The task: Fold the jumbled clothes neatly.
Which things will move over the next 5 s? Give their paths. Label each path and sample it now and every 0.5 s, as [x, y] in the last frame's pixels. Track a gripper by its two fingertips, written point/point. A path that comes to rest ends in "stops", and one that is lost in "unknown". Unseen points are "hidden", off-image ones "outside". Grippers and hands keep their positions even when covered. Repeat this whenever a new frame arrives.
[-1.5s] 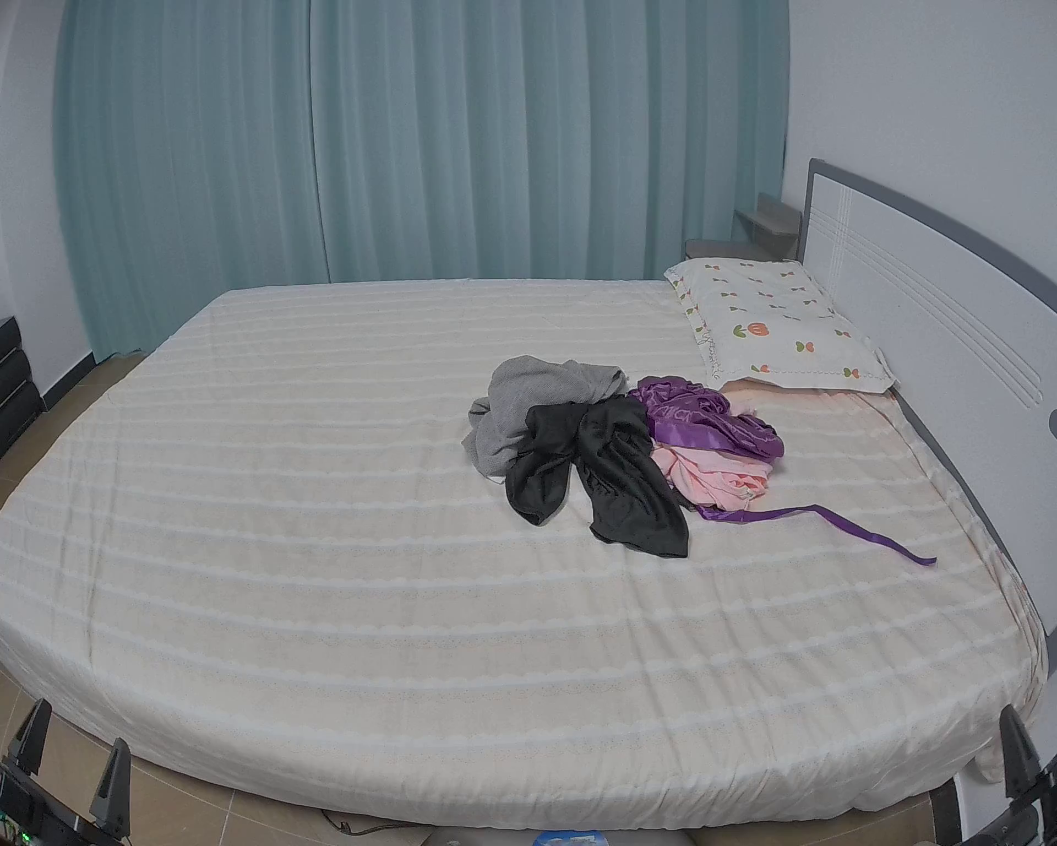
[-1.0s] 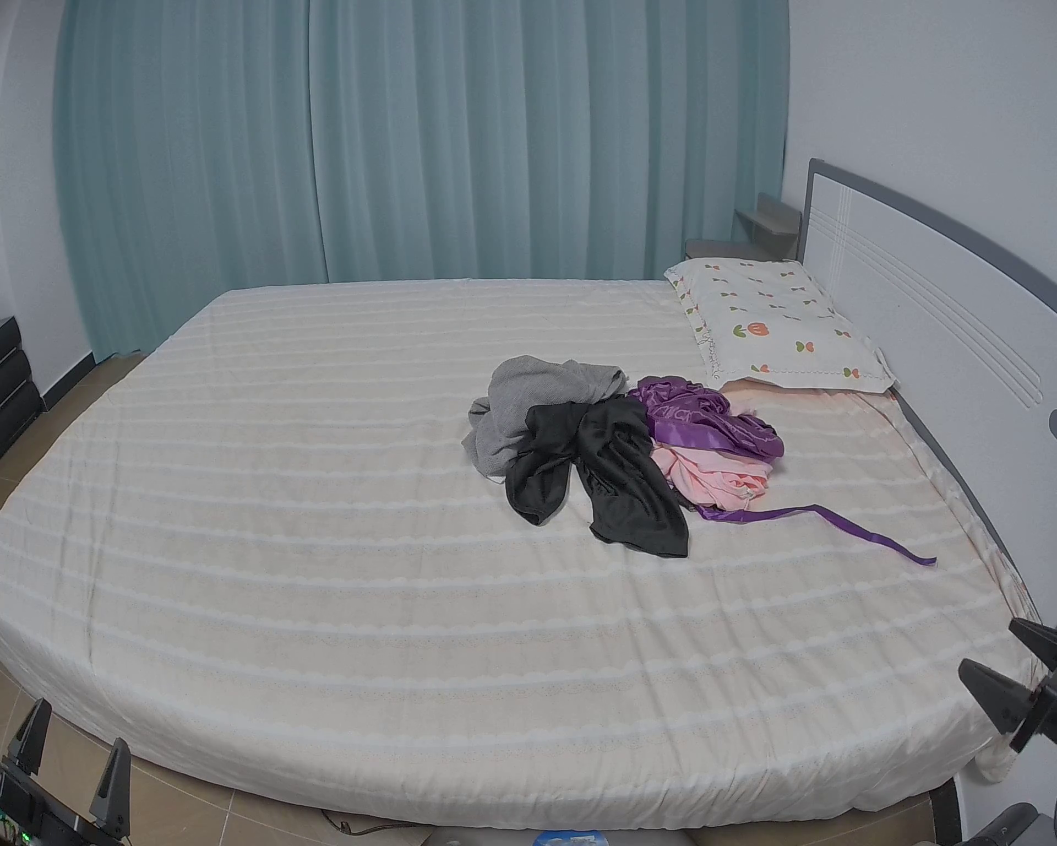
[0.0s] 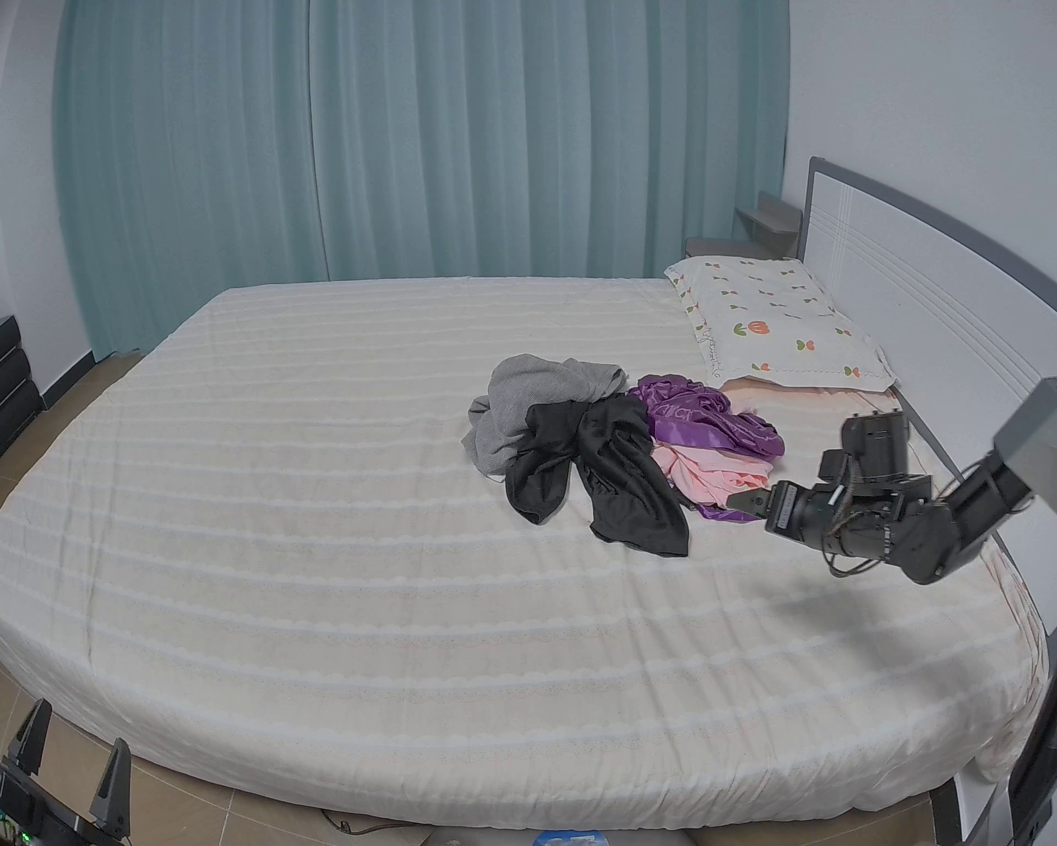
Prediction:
black T-shirt: [600, 466] [600, 466] [600, 466] [600, 466] [602, 465] [605, 469] [627, 487] [657, 507] [662, 508] stops
robot's left gripper: [50, 704]/[123, 742] [50, 704]/[123, 742] [50, 704]/[123, 743] [50, 704]/[123, 743] [50, 704]/[123, 742] [50, 704]/[123, 742] [53, 704]/[127, 746] [38, 635]/[100, 683] [182, 621]/[252, 659] [279, 604]/[355, 624] [419, 584]/[499, 592]
robot's right gripper: [729, 504]/[787, 526] [670, 514]/[724, 539] [648, 520]/[701, 543] [649, 537]/[665, 543] [662, 544]/[666, 546] [687, 559]/[690, 561] [700, 461]/[703, 464] [727, 392]/[730, 396] [729, 378]/[732, 382] stops

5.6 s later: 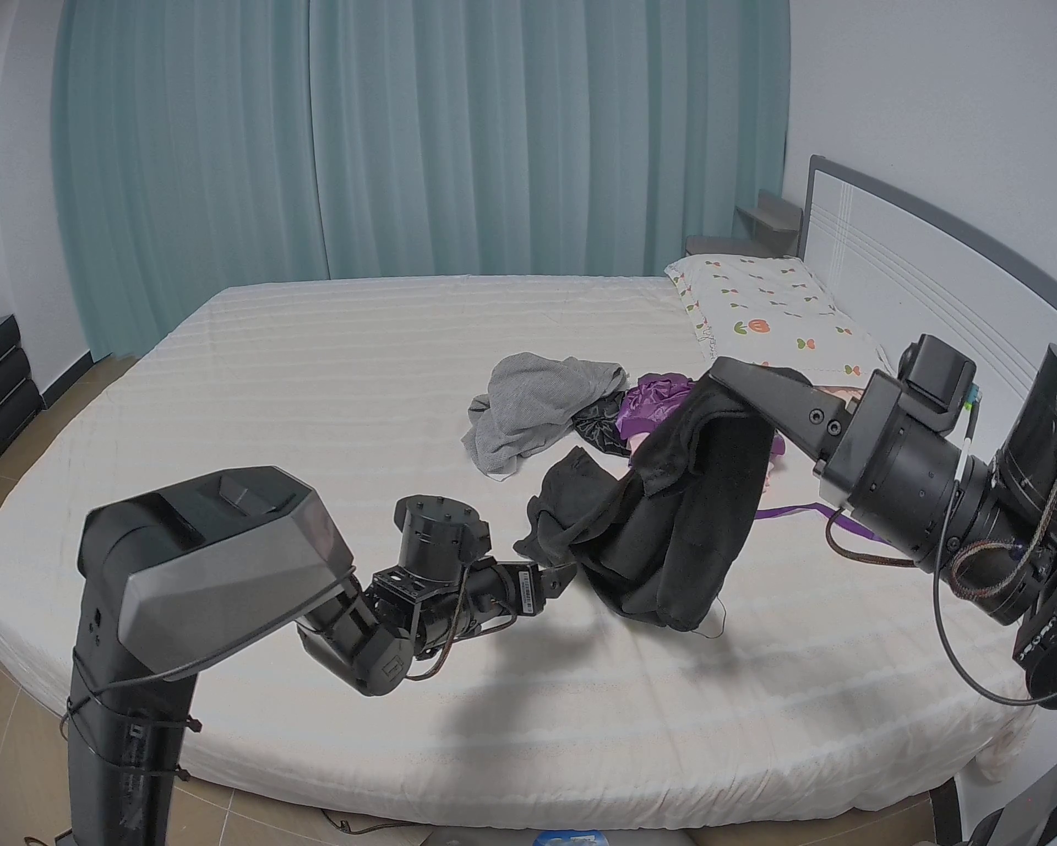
black T-shirt: [666, 502] [671, 499] [683, 495] [675, 487] [642, 444] [598, 552] [575, 570] [569, 563] [582, 563] stops
robot's left gripper: [496, 567]/[568, 568] [515, 535]/[575, 531] [519, 542]/[524, 541] [451, 496]/[456, 495] [373, 408]/[378, 405] [376, 515]/[381, 512] [382, 564]/[386, 561] [376, 555]/[380, 551] [366, 547]/[370, 543] [354, 527]/[357, 523] [354, 532]/[358, 528]
robot's right gripper: [719, 368]/[722, 372] [721, 359]/[723, 363] [773, 323]/[774, 327] [779, 312]/[781, 316] [780, 218]/[782, 222] [716, 429]/[719, 432] [703, 486]/[706, 489] [697, 493]/[700, 496] [703, 471]/[706, 474] [706, 427]/[709, 430] [700, 440]/[703, 444]

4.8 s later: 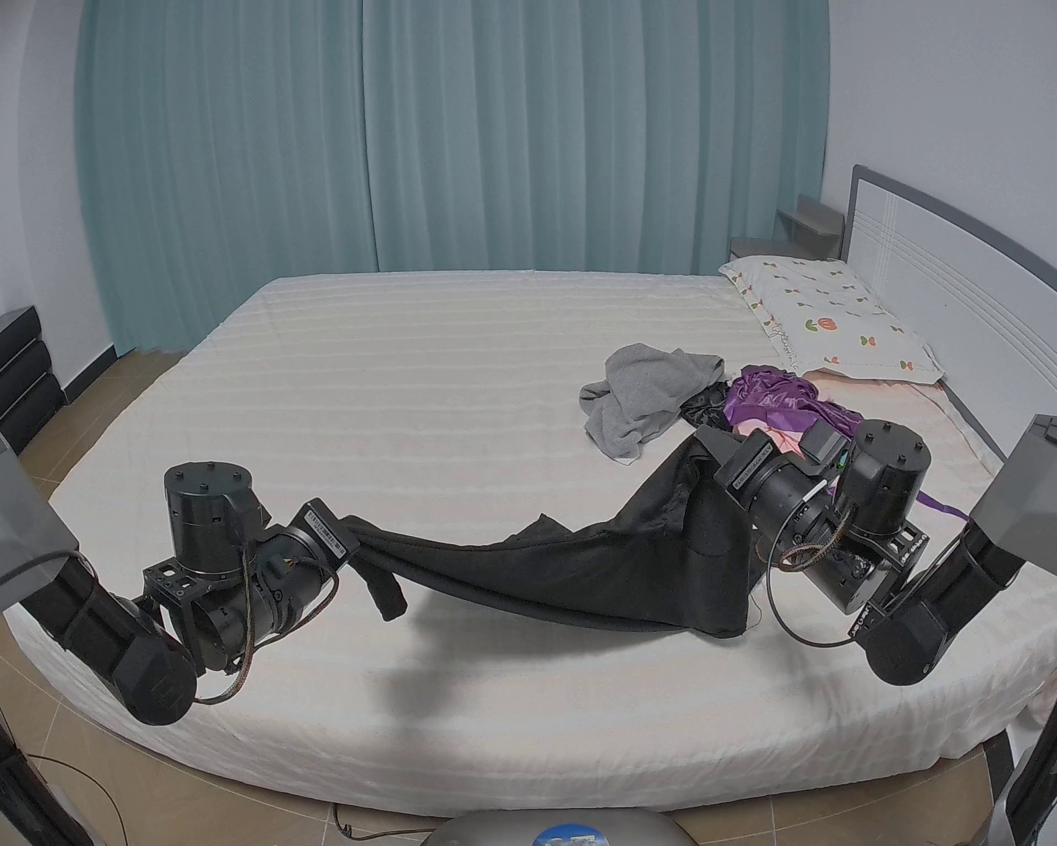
black T-shirt: [590, 557] [588, 567] [587, 577] [585, 588] [595, 567] [589, 476] [574, 498] [559, 552] [545, 605] [540, 642] [537, 648]
robot's left gripper: [353, 530]/[356, 526] [356, 539]/[360, 535] [353, 549]/[357, 545] [344, 575]/[347, 572] [323, 574]/[327, 570] [283, 434]/[287, 429] [309, 340]/[313, 335] [352, 393]/[356, 389] [384, 467]/[388, 464] [381, 535]/[422, 497] [342, 529]/[389, 482]
robot's right gripper: [702, 434]/[705, 437] [704, 439]/[707, 442] [702, 446]/[705, 449] [721, 471]/[724, 474] [793, 446]/[796, 449] [927, 269]/[928, 275] [882, 160]/[885, 165] [772, 242]/[775, 245] [713, 365]/[716, 368] [664, 435]/[715, 461] [696, 443]/[742, 483]

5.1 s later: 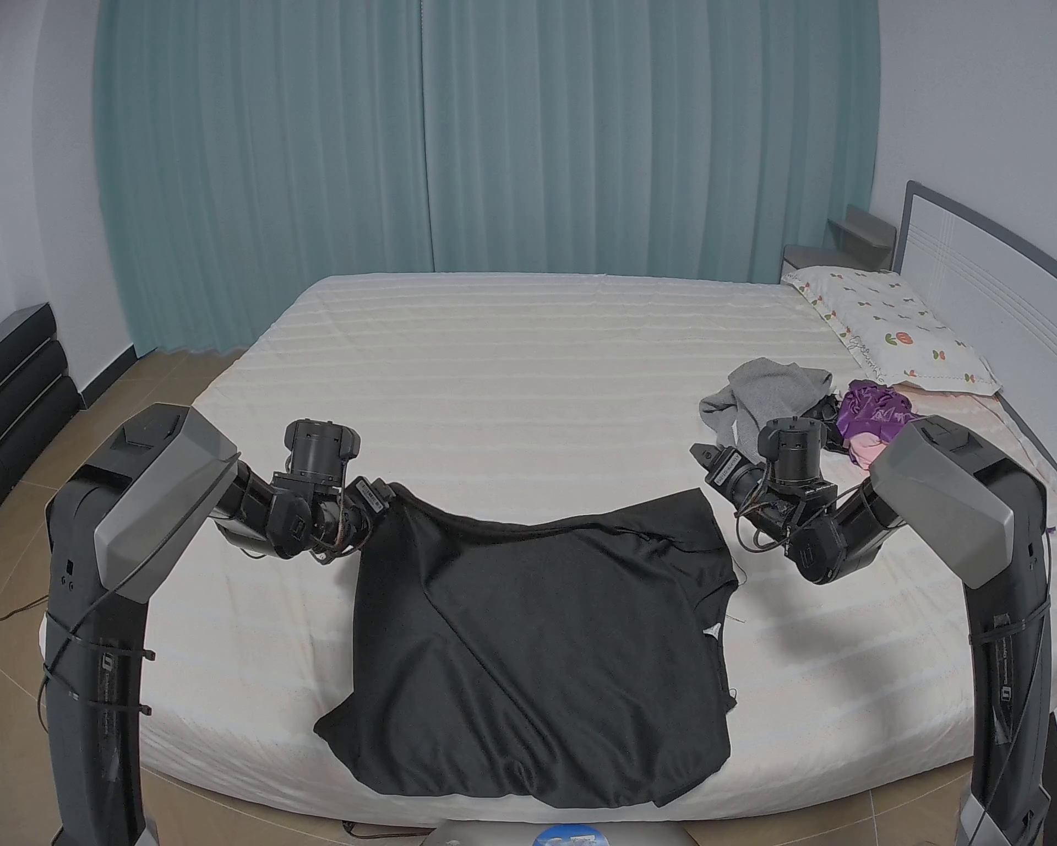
robot's left gripper: [339, 542]/[389, 497] [337, 571]/[391, 530] [318, 548]/[355, 487] [312, 566]/[338, 501] [311, 587]/[338, 522] [310, 592]/[338, 528] [310, 592]/[337, 528] [311, 586]/[338, 522] [311, 582]/[340, 520] [323, 564]/[368, 517] [357, 548]/[386, 524]
robot's right gripper: [698, 452]/[744, 492] [694, 484]/[740, 524] [688, 493]/[733, 535] [670, 500]/[718, 541] [660, 508]/[712, 542] [654, 526]/[708, 549] [679, 510]/[682, 511] [682, 457]/[685, 458] [658, 471]/[710, 497] [699, 483]/[747, 520] [719, 485]/[764, 526]

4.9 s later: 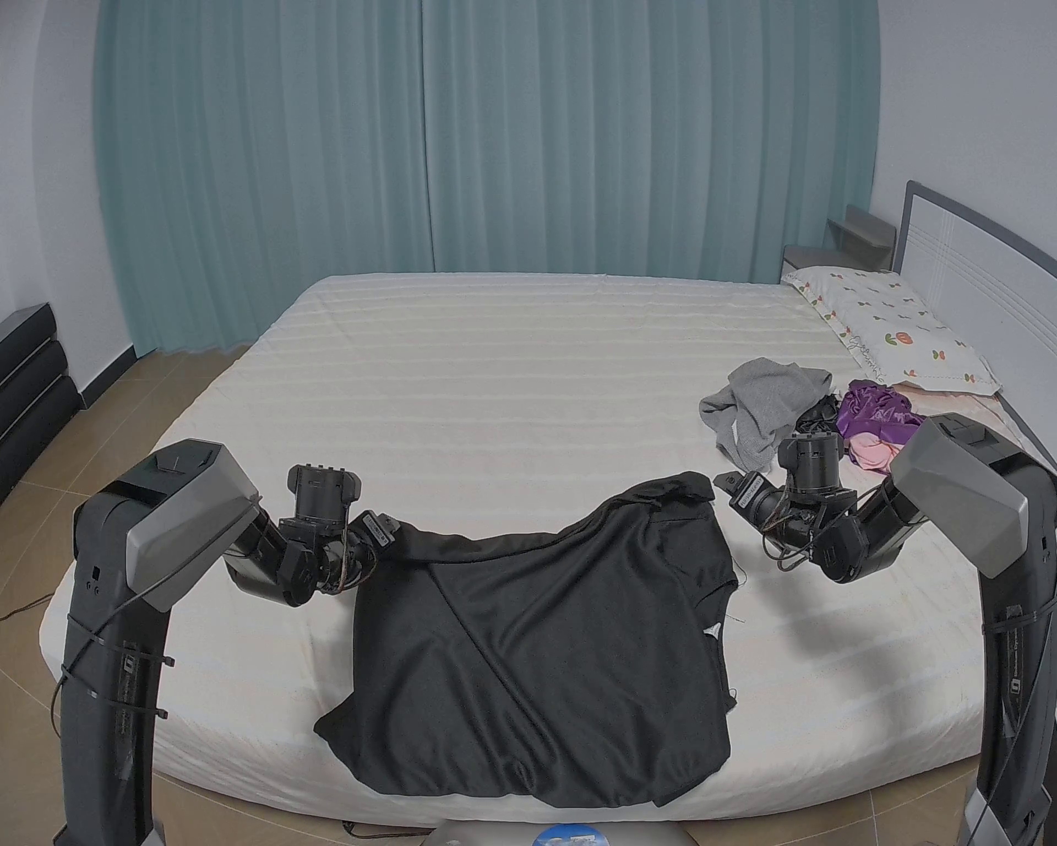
black T-shirt: [540, 648] [530, 638] [525, 628] [524, 626] [520, 616] [517, 611] [519, 615] [520, 619] [521, 605] [522, 589] [522, 588]
robot's left gripper: [350, 563]/[394, 527] [349, 469]/[352, 466] [342, 446]/[345, 444] [339, 449]/[342, 446] [320, 441]/[322, 438] [314, 464]/[333, 445] [294, 498]/[337, 454] [289, 580]/[332, 529] [304, 649]/[345, 591] [298, 675]/[344, 623] [302, 667]/[347, 626]
robot's right gripper: [719, 484]/[764, 524] [712, 495]/[757, 535] [695, 500]/[743, 532] [700, 525]/[719, 535] [737, 472]/[740, 473] [725, 483]/[738, 490] [717, 481]/[762, 515] [753, 538]/[796, 581] [764, 581]/[804, 628] [754, 601]/[795, 646] [749, 604]/[790, 648]

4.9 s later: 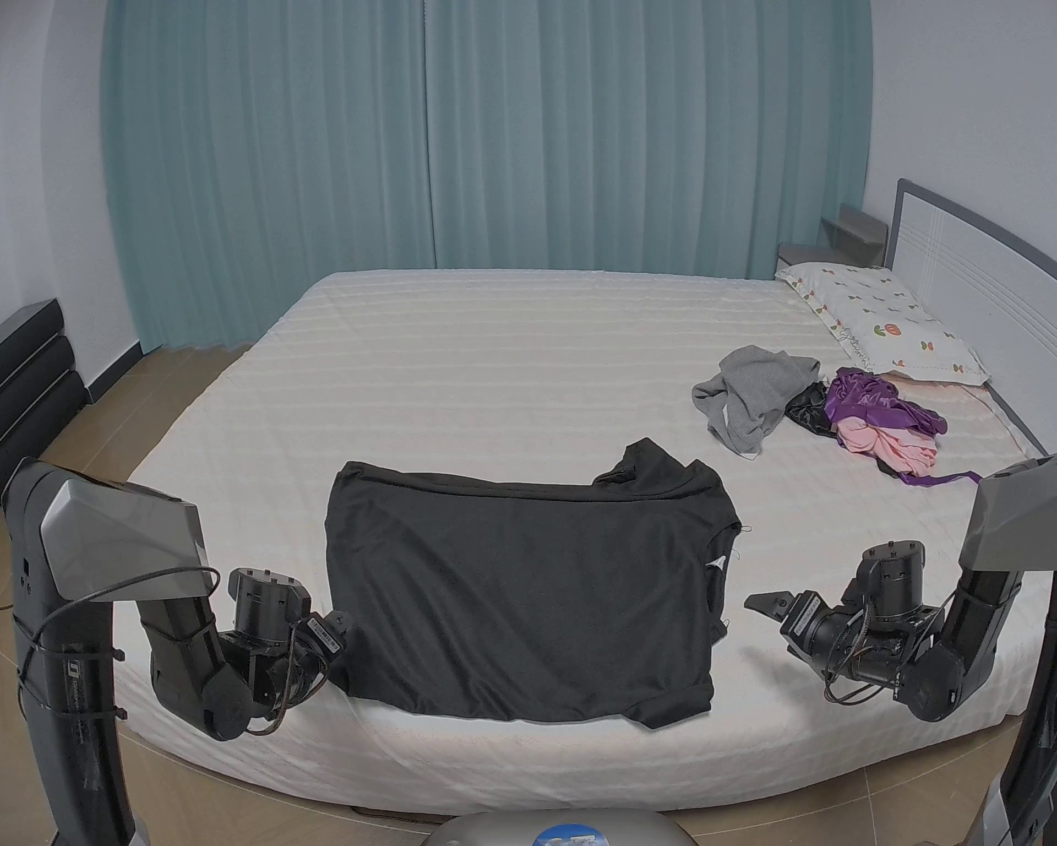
black T-shirt: [522, 588] [522, 588] [519, 587] [516, 581] [515, 580] [515, 580] [515, 580] [519, 580] [542, 585] [557, 583] [543, 583]
robot's left gripper: [298, 667]/[347, 621] [315, 666]/[318, 663] [272, 653]/[276, 651] [227, 622]/[230, 620] [218, 618]/[221, 615] [222, 619]/[225, 617] [222, 623]/[225, 621] [224, 628]/[226, 626] [235, 665]/[238, 663] [240, 670]/[243, 668] [247, 646]/[250, 644]
robot's right gripper: [749, 603]/[790, 647] [748, 610]/[790, 653] [727, 620]/[772, 660] [708, 604]/[752, 643] [726, 629]/[729, 631] [698, 606]/[747, 639] [705, 625]/[711, 628] [725, 620]/[728, 622] [800, 592]/[803, 594] [828, 557]/[831, 558] [773, 544]/[785, 550]

